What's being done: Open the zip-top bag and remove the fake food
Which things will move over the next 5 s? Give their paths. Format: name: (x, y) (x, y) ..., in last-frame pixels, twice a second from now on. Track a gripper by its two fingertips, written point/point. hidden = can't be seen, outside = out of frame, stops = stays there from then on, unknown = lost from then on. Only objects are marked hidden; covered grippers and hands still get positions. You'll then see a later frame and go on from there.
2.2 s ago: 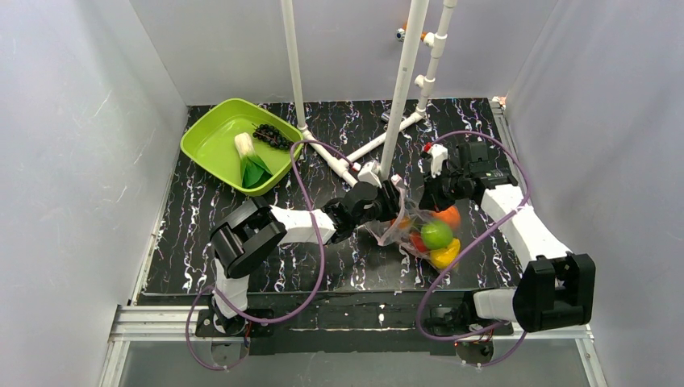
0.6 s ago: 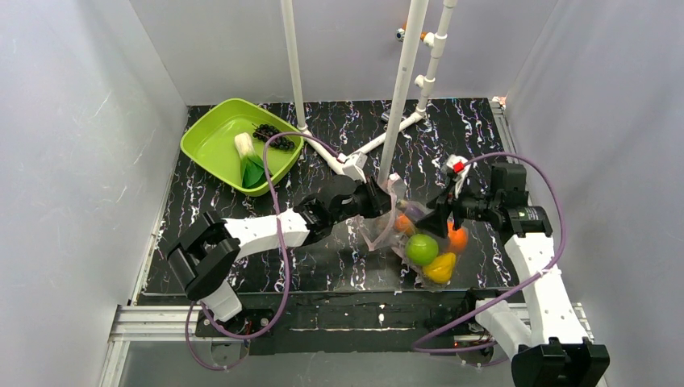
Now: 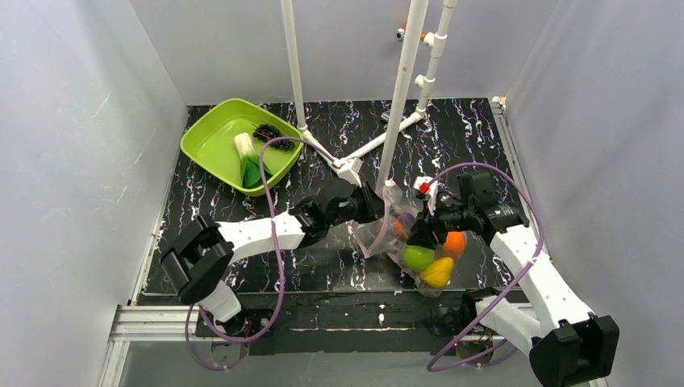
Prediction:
purple eggplant: (404, 219) (399, 214) (380, 211) (356, 204) (324, 191) (291, 174) (274, 154) (263, 142) (264, 145) stops
round green fruit: (418, 255) (421, 255) (418, 253) (412, 247) stops
robot's left gripper: (391, 208)/(393, 207) (377, 202)/(379, 202) (352, 194)/(354, 193) (325, 184)/(327, 184) (292, 172)/(295, 172) (263, 157)/(266, 156) (243, 136)/(245, 134) (231, 132)/(235, 128) (220, 150)/(239, 126) (254, 158)/(271, 140) (307, 204)/(325, 195)
robot's right gripper: (407, 240)/(410, 231) (420, 222)/(420, 222) stops

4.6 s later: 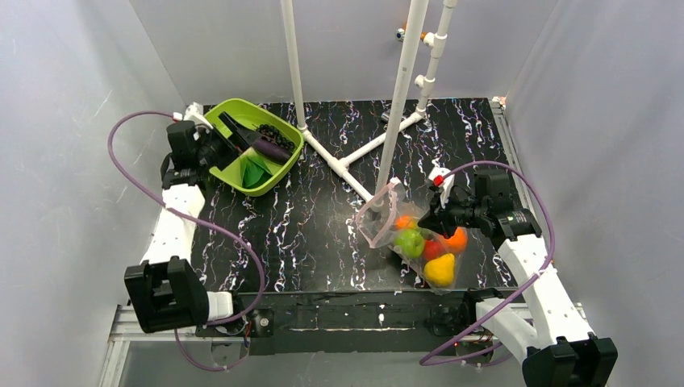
robot's left gripper: (242, 151)/(260, 132) (301, 197)/(318, 186) (335, 217)/(352, 213) (359, 233)/(375, 232) (370, 236)/(381, 237) (378, 241)/(391, 242) (384, 241)/(396, 242) (388, 238)/(402, 236) (386, 233)/(400, 225) stops
robot's right gripper: (418, 222)/(418, 222) (417, 224)/(417, 224) (416, 229)/(416, 229) (416, 229)/(416, 229) (416, 229)/(416, 229) (415, 229)/(415, 229) (415, 240)/(421, 224) (417, 244)/(423, 231) (423, 236)/(423, 235) (411, 227)/(411, 227) (409, 234)/(409, 234)

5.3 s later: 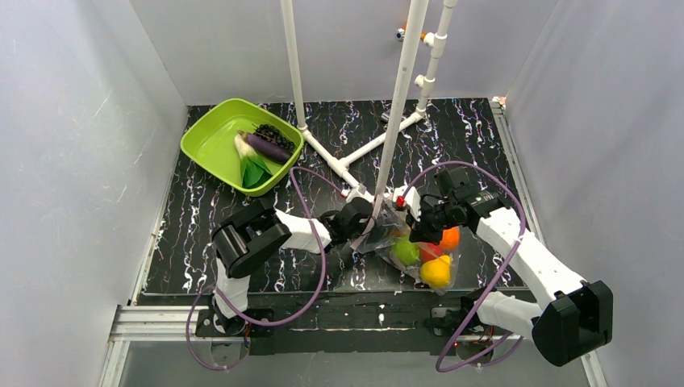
clear zip-top bag: (407, 241) (407, 240) (407, 238) (401, 236) (395, 239) (386, 243) stops
orange and green mango: (404, 235) (404, 233) (404, 228) (391, 225) (382, 230) (373, 234) (374, 239) (374, 243) (377, 242) stops
round green fruit: (405, 251) (405, 252) (405, 252) (408, 253) (401, 253) (394, 257) stops
yellow pear: (436, 272) (435, 273) (434, 273) (434, 264) (429, 261) (423, 263) stops
round orange fruit: (447, 237) (447, 239) (445, 240) (427, 225) (414, 222) (408, 224) (406, 226) (405, 228) stops
red fruit: (431, 252) (430, 253) (429, 252) (425, 245) (415, 242) (409, 247) stops
robot's left gripper: (390, 235)/(405, 222) (396, 226)/(401, 221) (390, 227)/(396, 222) (375, 222)/(382, 219) (361, 229)/(369, 227) (352, 235)/(360, 233) (354, 239)/(361, 236) (356, 241)/(367, 234) (353, 241)/(371, 236) (352, 234)/(371, 245) (361, 233)/(378, 245)

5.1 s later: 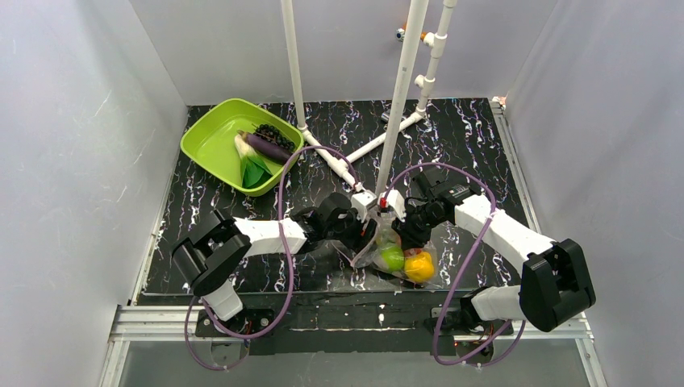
orange and green mango: (377, 236) (376, 237) (377, 237) (376, 235) (373, 234) (368, 234) (361, 232) (354, 231) (336, 222) (294, 196) (252, 169)
yellow pear: (419, 267) (419, 267) (419, 267) (419, 267) (422, 263) (426, 257) stops
round orange fruit: (406, 232) (406, 232) (406, 232) (406, 232) (407, 228) (407, 223) (407, 221) stops
robot's left gripper: (365, 236)/(377, 246) (362, 231)/(376, 236) (362, 235)/(377, 238) (365, 238)/(377, 242) (358, 233)/(370, 239) (345, 240)/(357, 245) (335, 243)/(348, 250) (331, 239)/(344, 246) (314, 223)/(329, 229) (279, 198)/(296, 199) (253, 177)/(269, 172)
robot's right gripper: (402, 247)/(404, 241) (402, 247)/(404, 241) (402, 247)/(404, 241) (402, 247)/(403, 241) (404, 241)/(405, 240) (409, 235)/(409, 235) stops

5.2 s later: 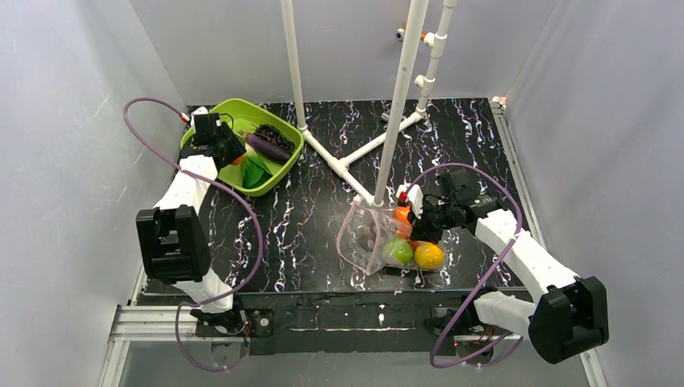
yellow pear: (429, 255) (429, 255) (429, 255) (429, 255) (429, 255) (430, 255) (430, 256) (430, 257) (426, 262) (422, 270) (428, 266)
robot's left gripper: (226, 160)/(239, 149) (219, 166)/(237, 150) (221, 166)/(244, 145) (240, 168)/(260, 149) (279, 187)/(300, 178) (317, 209)/(336, 211) (347, 228)/(359, 234) (365, 238)/(372, 241) (371, 240)/(377, 243) (377, 244)/(386, 247) (386, 251)/(399, 257)

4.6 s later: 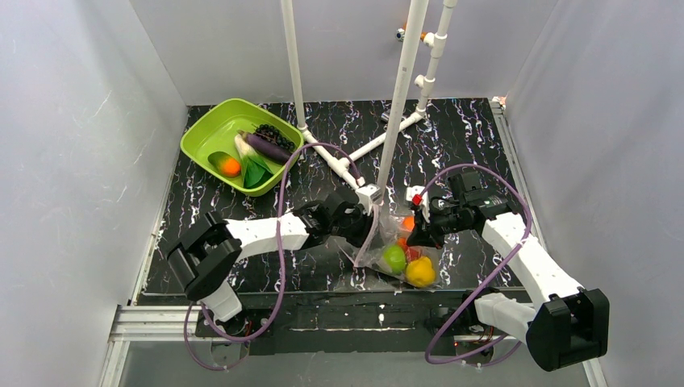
clear zip-top bag: (386, 247) (395, 243) (396, 242) (400, 243) (407, 245) (409, 247) (409, 247) (409, 247) (405, 246) (398, 244) (396, 244)
round green fruit: (392, 259) (400, 255) (399, 248) (402, 248) (406, 252) (407, 252) (407, 250) (406, 248) (403, 244) (396, 238) (389, 236)
yellow pear: (421, 272) (429, 265) (430, 264) (432, 263) (434, 264) (436, 267) (436, 268) (435, 268) (432, 267) stops
red fruit: (409, 250) (415, 246) (416, 246) (420, 247) (425, 250) (427, 250) (427, 250) (428, 249) (424, 249) (417, 249) (414, 247)
robot's left gripper: (377, 242)/(385, 245) (386, 250)/(396, 254) (378, 249)/(399, 257) (388, 249)/(403, 256) (391, 243)/(412, 256) (391, 241)/(411, 254) (390, 233)/(413, 250) (400, 235)/(414, 247) (389, 234)/(405, 248) (381, 232)/(398, 246) (379, 235)/(396, 249)

